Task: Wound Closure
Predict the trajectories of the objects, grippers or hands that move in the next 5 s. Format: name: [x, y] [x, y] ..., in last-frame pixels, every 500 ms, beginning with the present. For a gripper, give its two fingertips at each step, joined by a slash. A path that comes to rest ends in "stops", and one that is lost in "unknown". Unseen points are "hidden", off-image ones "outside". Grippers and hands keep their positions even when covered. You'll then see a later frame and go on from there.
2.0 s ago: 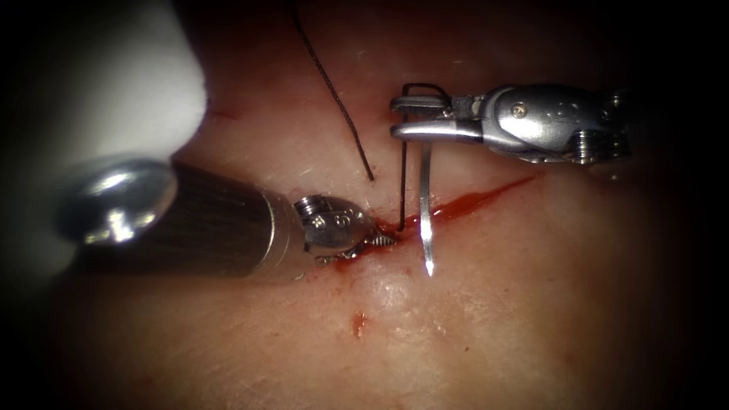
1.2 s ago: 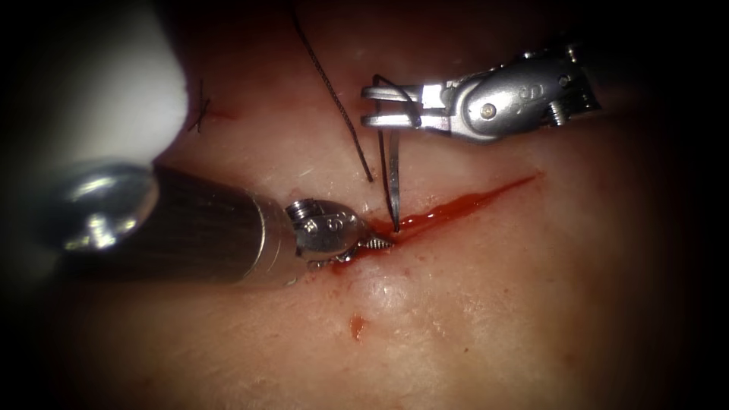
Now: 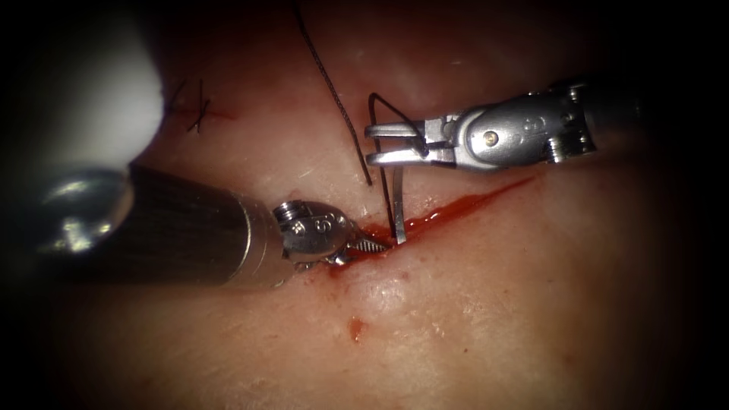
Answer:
curved suture needle: [401, 205] [399, 216] [398, 226] [403, 231] [408, 235] [411, 231] [408, 228] [406, 234] [408, 251] [410, 268] [406, 273]
black suture thread: [367, 139] [363, 143] [361, 146] [363, 145] [366, 144] [365, 139] [360, 138] [358, 141] [358, 147] stops
left gripper: [387, 248]/[364, 269] [390, 252]/[364, 270] [392, 255]/[365, 271] [394, 255]/[367, 271] [397, 255]/[369, 271] [397, 254]/[371, 273] [392, 259]/[368, 278] [385, 264]/[363, 282] [379, 262]/[358, 282] [374, 261]/[353, 281] [364, 263]/[343, 284]
right gripper: [366, 131]/[367, 159] [357, 147]/[359, 175] [351, 162]/[354, 189] [355, 166]/[359, 193] [360, 171]/[365, 197] [363, 171]/[367, 195] [358, 173]/[361, 191] [354, 185]/[357, 199] [358, 209]/[360, 219] [361, 233]/[363, 240] [355, 220]/[361, 223]

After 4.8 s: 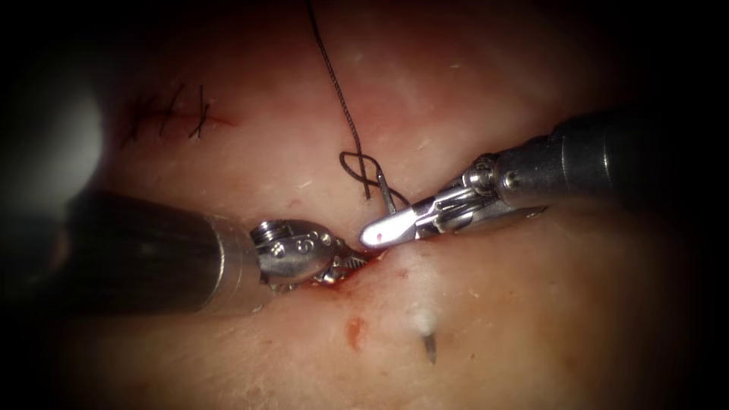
curved suture needle: [410, 268] [401, 281] [398, 274] [395, 272] [394, 271] [391, 274] [395, 283] [406, 311] [408, 302] [411, 294] [411, 292]
black suture thread: [358, 154] [354, 149] [352, 155] [351, 156] [351, 156] [348, 156] [348, 162] [349, 177] [354, 173] [357, 165] [357, 164]
left gripper: [367, 262]/[345, 284] [361, 265]/[341, 286] [360, 272]/[337, 293] [359, 279]/[339, 300] [360, 281]/[340, 301] [361, 282]/[341, 302] [360, 284]/[341, 303] [355, 290]/[341, 313] [348, 322]/[348, 355] [379, 345]/[380, 376] [412, 307]/[424, 382]
right gripper: [360, 233]/[362, 240] [347, 199]/[359, 197] [367, 170]/[375, 210] [375, 183]/[375, 224] [362, 181]/[358, 222] [348, 197]/[347, 211] [355, 210]/[354, 223] [373, 240]/[373, 255] [416, 173]/[416, 211] [442, 146]/[437, 184] [442, 148]/[438, 187]

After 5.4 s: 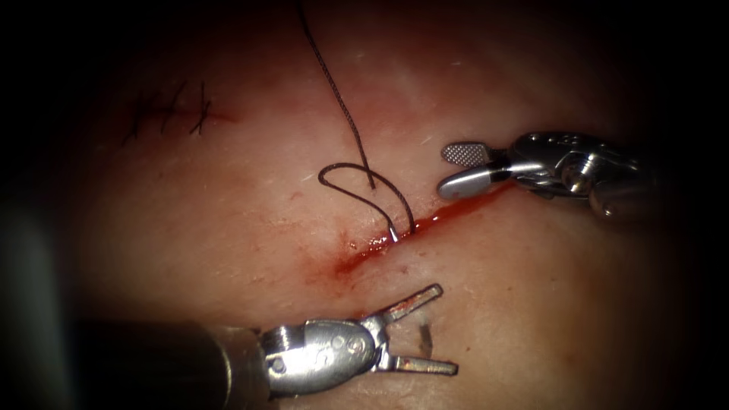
curved suture needle: [412, 292] [414, 289] [419, 293] [428, 314] [436, 343] [413, 224] [387, 93] hidden hidden hidden [247, 131]
black suture thread: [358, 163] [358, 162] [364, 166] [372, 175] [380, 185] [382, 180] [379, 164] [373, 156] [366, 163] [353, 170] [339, 177]
left gripper: [441, 289]/[458, 369] [449, 300]/[461, 360] [456, 321]/[462, 358] [465, 349]/[463, 374] [474, 377]/[464, 400] [460, 254]/[458, 285] [443, 120]/[451, 159] outside [375, 24]/[383, 36] [335, 83]/[343, 103] [296, 143]/[304, 170]
right gripper: [442, 151]/[439, 190] [440, 152]/[437, 190] [438, 151]/[436, 190] [437, 151]/[434, 190] [436, 153]/[433, 192] [451, 146]/[448, 185] [465, 142]/[463, 183] [467, 153]/[465, 200] [465, 179]/[462, 232] [447, 219]/[443, 278] [429, 259]/[423, 324]

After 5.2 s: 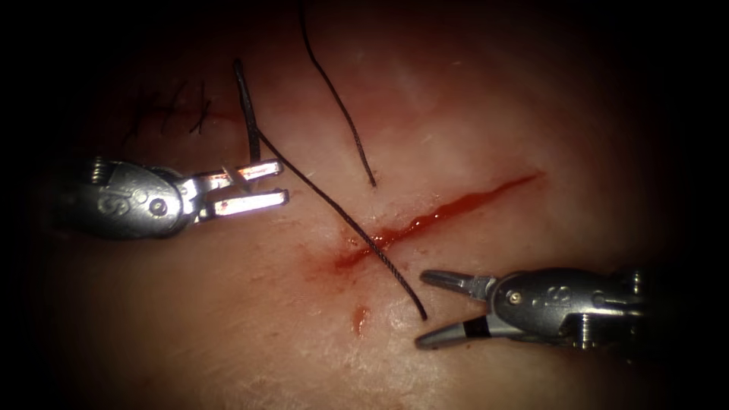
curved suture needle: [247, 131] [292, 185] [333, 243] [245, 249] [186, 230] [191, 226] [194, 226] [229, 236] [303, 260] [241, 247] [180, 235]
black suture thread: [334, 180] [380, 226] [418, 266] [357, 274] [312, 272] [309, 271] [308, 271] [338, 278] [410, 294] [401, 293] [391, 292]
left gripper: [280, 166]/[288, 197] [328, 230]/[335, 261] [371, 298]/[376, 330] [269, 309]/[275, 342] [203, 292]/[210, 325] [210, 288]/[217, 321] [212, 287]/[219, 321] [251, 298]/[258, 332] [334, 322]/[341, 355] [264, 307]/[272, 338] [195, 291]/[204, 321]
right gripper: [421, 276]/[415, 343] [502, 338]/[498, 374] [585, 395]/[584, 402] [608, 376]/[607, 408] [529, 319]/[529, 383] [443, 286]/[443, 356] [418, 303]/[420, 349] [424, 327]/[426, 338] outside outside outside

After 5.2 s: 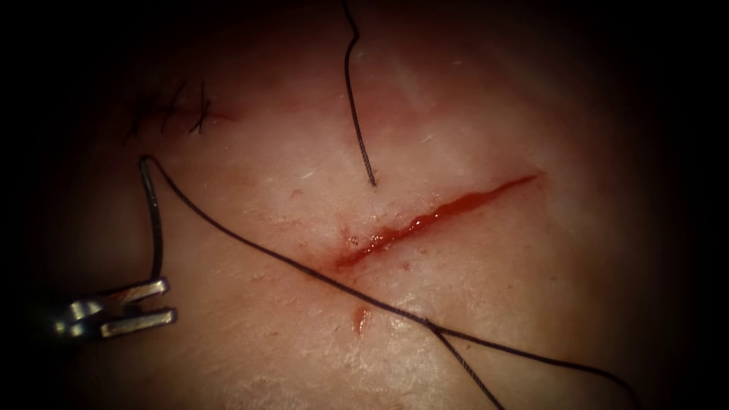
curved suture needle: [155, 230] [150, 233] [161, 277] [210, 292] [214, 277] [222, 278] [255, 271] [290, 301] [306, 325] [210, 317] [199, 279]
black suture thread: [387, 292] [385, 293] [390, 307] [387, 312] [392, 310] [371, 301] [401, 295] [419, 296] [424, 302] [392, 317] [385, 305]
left gripper: [167, 285]/[177, 314] [163, 289]/[171, 321] [164, 348]/[172, 382] [211, 374]/[215, 407] [219, 353]/[226, 387] [227, 353]/[233, 387] [268, 344]/[273, 378] [306, 375]/[311, 396] [322, 397]/[327, 408] [207, 393]/[212, 408] [187, 358]/[191, 394]
right gripper: outside outside [527, 177]/[526, 247] [492, 247]/[491, 318] [450, 298]/[452, 368] [406, 293]/[408, 361] [449, 338]/[450, 348] outside outside [658, 289]/[665, 360] [521, 218]/[533, 289]

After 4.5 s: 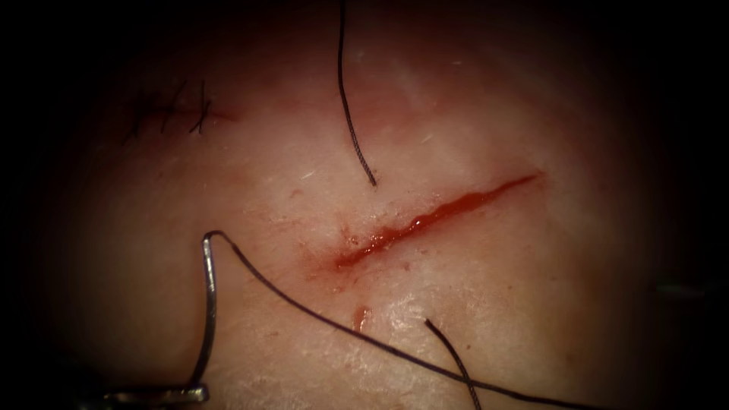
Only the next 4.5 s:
curved suture needle: [210, 317] [199, 279] [207, 300] [215, 321] [221, 318] [262, 326] [318, 340] [314, 341] [277, 336] [231, 328]
black suture thread: [392, 317] [385, 305] [383, 311] [380, 317] [382, 316] [400, 315] [426, 311] [429, 303] [419, 298] [399, 296]
left gripper: [207, 393]/[212, 408] [187, 358]/[191, 394] [195, 380]/[199, 402] [203, 402]/[207, 408] [208, 398]/[213, 408] [250, 402]/[255, 408] [307, 408]/[311, 408] [303, 408]/[308, 408] [265, 408]/[270, 408] [220, 403]/[224, 408]
right gripper: [658, 289]/[665, 360] [521, 218]/[533, 289] [477, 255]/[489, 323] [434, 293]/[445, 356] [416, 313]/[424, 356] [467, 338]/[469, 350] [544, 355]/[546, 368] outside outside outside

